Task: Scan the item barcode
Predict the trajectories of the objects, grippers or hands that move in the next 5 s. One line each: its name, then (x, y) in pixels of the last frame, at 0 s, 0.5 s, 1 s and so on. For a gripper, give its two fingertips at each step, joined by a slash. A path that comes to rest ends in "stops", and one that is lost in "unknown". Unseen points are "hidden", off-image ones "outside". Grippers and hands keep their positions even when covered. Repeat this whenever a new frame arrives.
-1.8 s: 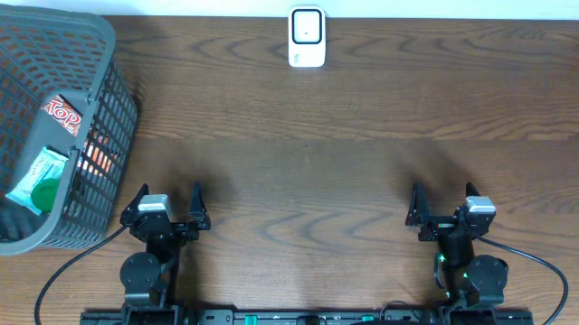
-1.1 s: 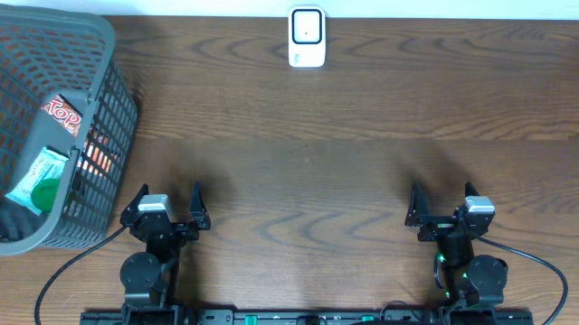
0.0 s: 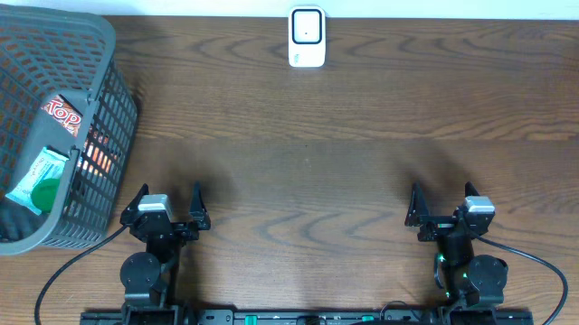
robot's left gripper: (147, 186)/(195, 183) (147, 186)/(195, 183) (147, 186)/(195, 183) (145, 186)/(193, 182) (171, 181)/(216, 188) (187, 154)/(229, 159) (177, 114)/(224, 120) (83, 93)/(144, 80) outside/(18, 99) outside/(38, 138) (10, 203)/(50, 169)

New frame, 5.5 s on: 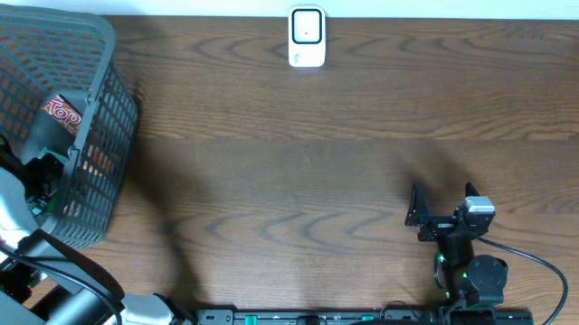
white jar with green lid: (49, 194) hidden hidden hidden hidden (282, 161) (289, 153) stops
robot's left gripper: (26, 211)/(63, 178) (50, 217)/(82, 187) (37, 203)/(60, 180) outside/(23, 55) (249, 118)/(279, 109) (270, 166)/(299, 161) (270, 144)/(312, 141) (30, 54)/(90, 15) outside/(18, 115) (33, 168)/(57, 131) (36, 184)/(62, 154)

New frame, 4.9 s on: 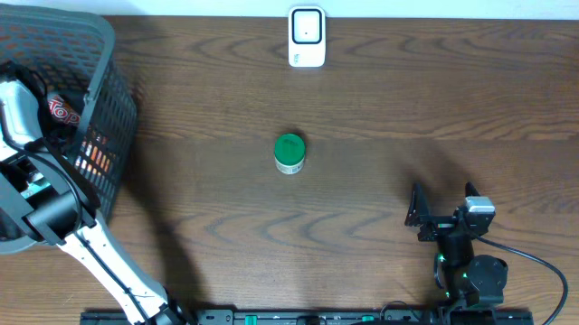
light teal packet: (38, 181) (38, 181) (48, 181) (60, 181) (88, 177) (88, 177) (88, 177) (68, 168) (44, 156) hidden hidden
robot's left gripper: (39, 183)/(64, 152) (33, 190)/(56, 167) (46, 204)/(48, 203) (33, 164)/(34, 163) (15, 113)/(17, 111) (36, 157)/(71, 119) (70, 171)/(91, 133) (91, 175)/(102, 157) (75, 157)/(77, 153) (8, 137)/(10, 132) (82, 182)/(84, 179)

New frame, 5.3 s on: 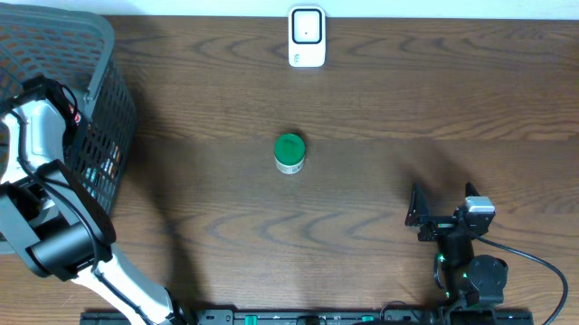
light teal packet: hidden (80, 177) (78, 179) (74, 179) hidden (78, 130) (204, 45) (324, 108) (344, 149) (353, 159) (357, 163)
robot's left gripper: (72, 194)/(97, 160) (74, 190)/(93, 154) (64, 194)/(78, 157) (75, 191)/(77, 189) (56, 174)/(57, 172) outside (215, 41)/(217, 40) (335, 105)/(337, 105) (358, 148)/(360, 149) (325, 101)/(365, 126) outside

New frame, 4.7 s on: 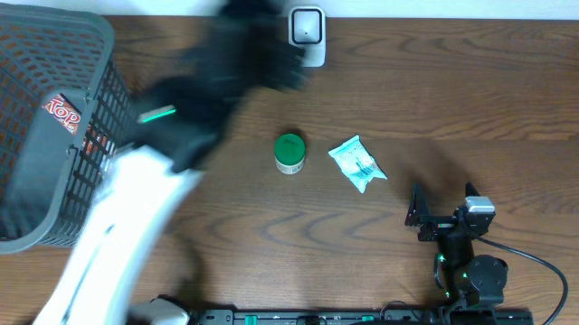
red Top candy bar: (77, 127) (77, 127) (77, 127) (77, 127) (77, 127) (76, 127) (90, 125) (179, 124) (267, 122) (333, 131) (318, 176)
robot's left gripper: (228, 11)/(290, 29) outside/(4, 10) (1, 100)/(47, 71) (40, 117)/(77, 92) (51, 127)/(81, 98) (65, 135)/(85, 112) (67, 131)/(68, 129) (10, 71)/(12, 68) (243, 45)/(246, 45) (329, 131)/(331, 131) (315, 182)/(317, 182)

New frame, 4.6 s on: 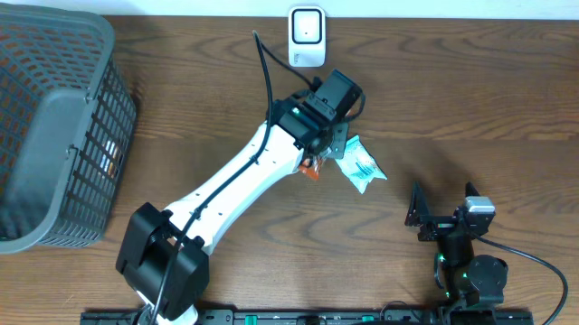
red Top candy bar: (328, 141) (315, 184) (315, 202) (316, 209) stops
robot's left gripper: (323, 141)/(324, 141) (310, 186)/(312, 186) (313, 203)/(327, 205) (293, 113)/(342, 116) (46, 56)/(119, 26) outside/(69, 11) outside outside outside/(14, 71) (53, 124)/(90, 102) (79, 147)/(112, 122)

